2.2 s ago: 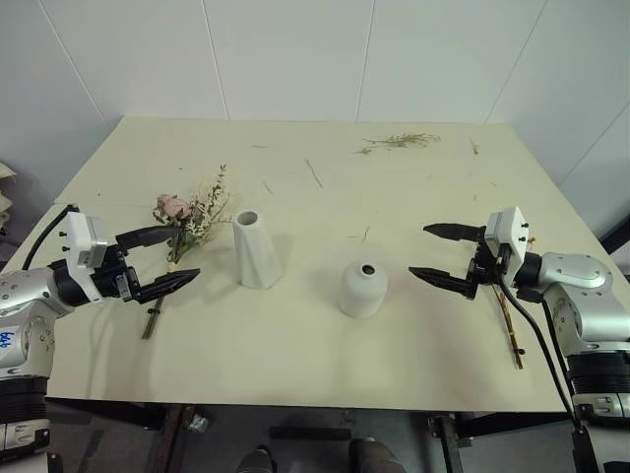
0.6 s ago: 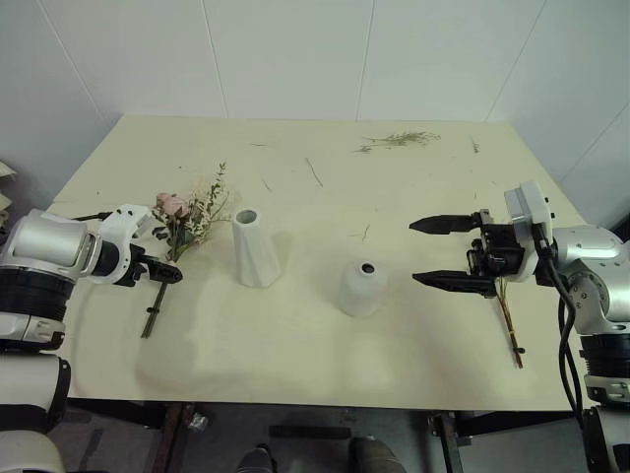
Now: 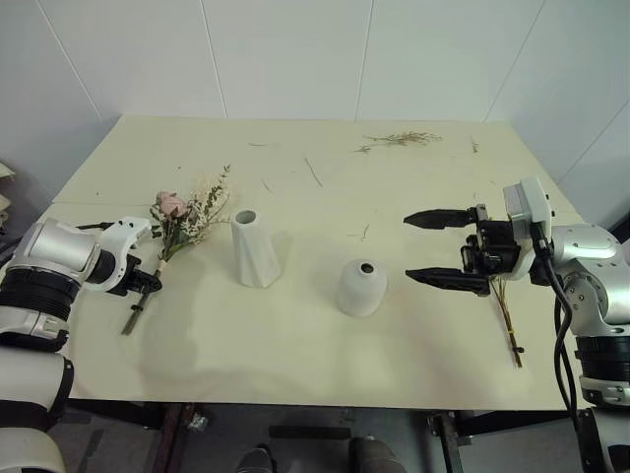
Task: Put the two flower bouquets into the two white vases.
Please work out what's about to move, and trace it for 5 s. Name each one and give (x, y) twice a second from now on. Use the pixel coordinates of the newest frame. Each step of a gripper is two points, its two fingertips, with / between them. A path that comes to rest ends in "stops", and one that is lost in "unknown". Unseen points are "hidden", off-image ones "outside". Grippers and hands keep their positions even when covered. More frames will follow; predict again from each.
pink rose bouquet: (181, 234) (127, 119) (135, 51) (184, 48) (210, 68) (223, 94) (233, 124) (234, 137) (228, 139) (228, 139) (222, 139)
yellow flower bouquet: (507, 280) (507, 280) (507, 280) (507, 280) (507, 280) (507, 280) (507, 280) (507, 280) (507, 280) (507, 280) (490, 275)
left gripper: (157, 281)/(161, 287) (155, 194)/(159, 199) (189, 140)/(193, 146) (233, 141)/(237, 147) (250, 167)/(254, 172) (245, 187)/(251, 201) (221, 201)/(233, 234) (219, 212)/(225, 259) (240, 222)/(240, 273) (238, 234)/(239, 286) (234, 230)/(237, 284)
right gripper: (403, 221)/(405, 272) (404, 217)/(404, 268) (406, 213)/(402, 263) (407, 212)/(399, 261) (408, 214)/(398, 262) (411, 213)/(399, 259) (418, 212)/(404, 256) (468, 230)/(454, 255) (516, 286)/(508, 293) (507, 304)/(500, 312) (491, 299)/(487, 305)

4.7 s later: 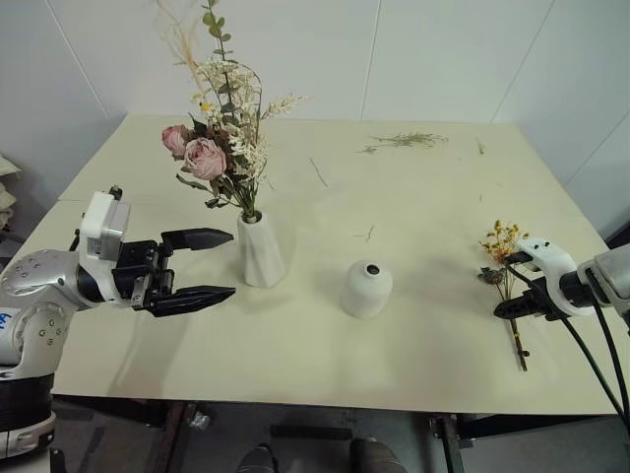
yellow flower bouquet: (507, 280) (479, 272) (461, 223) (443, 173) (424, 136) (420, 123) (415, 134) (405, 155) (403, 158) (401, 147) (386, 168)
left gripper: (234, 236)/(236, 290) (234, 226)/(237, 280) (235, 221)/(239, 272) (235, 216)/(241, 264) (235, 212)/(242, 258) stops
right gripper: (499, 305)/(493, 312) (486, 295)/(482, 300) (449, 263)/(445, 268) (412, 231)/(408, 237) (380, 209)/(375, 215) (377, 199)/(373, 205) (376, 208)/(372, 214) (371, 221)/(366, 227) (370, 222)/(366, 228) (369, 215)/(365, 221) (364, 230)/(360, 236)

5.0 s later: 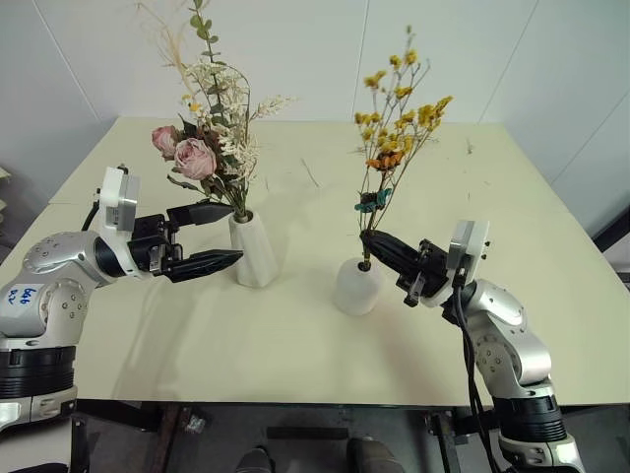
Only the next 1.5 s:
yellow flower bouquet: (386, 168) (379, 172) (372, 187) (371, 198)
right gripper: (364, 230)/(360, 236) (358, 233)/(354, 239) (362, 240)/(354, 250) (416, 228)/(396, 261)

